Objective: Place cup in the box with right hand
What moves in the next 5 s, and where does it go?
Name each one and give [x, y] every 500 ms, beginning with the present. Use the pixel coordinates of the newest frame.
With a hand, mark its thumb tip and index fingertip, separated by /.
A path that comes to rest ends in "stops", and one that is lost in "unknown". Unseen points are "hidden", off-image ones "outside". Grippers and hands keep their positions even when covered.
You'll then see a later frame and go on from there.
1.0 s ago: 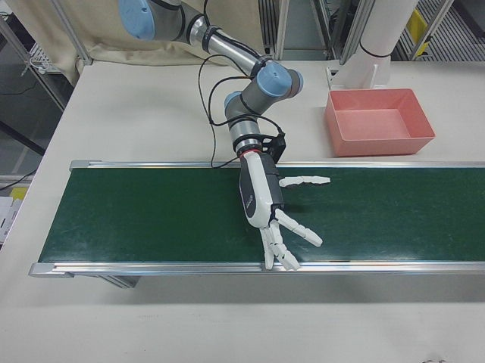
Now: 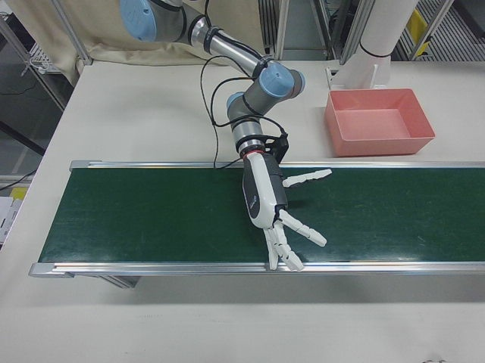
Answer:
blue plastic cup: hidden hidden hidden hidden hidden hidden hidden [400, 202] [363, 202] [330, 200] [312, 192]
white five-fingered robot hand: [331, 172]/[325, 244] [332, 179]/[324, 244] [333, 180]/[325, 243] [334, 179]/[326, 243] [336, 181]/[328, 243] [337, 178]/[330, 241] [338, 175]/[332, 239] [339, 173]/[334, 237] [339, 175]/[334, 237] [336, 176]/[333, 233] [318, 170]/[326, 213]

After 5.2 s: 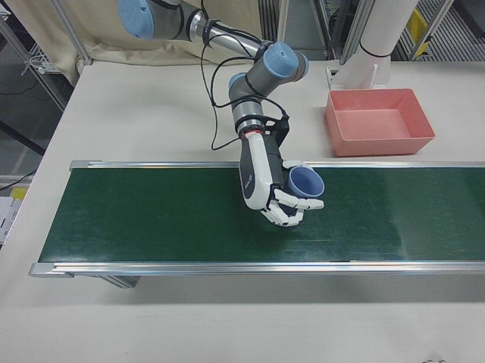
blue plastic cup: [304, 188] [341, 139] [377, 89] [391, 76] [394, 81] [395, 95] [393, 126] [399, 133] [403, 136] stops
white five-fingered robot hand: [311, 167]/[323, 204] [342, 119]/[364, 150] [374, 70]/[405, 96] [390, 56]/[418, 82] [399, 56]/[420, 86] [409, 54]/[426, 90] [417, 49]/[442, 94] [405, 40]/[435, 91] [376, 55]/[396, 113] [335, 85]/[337, 152] [267, 101]/[250, 173]

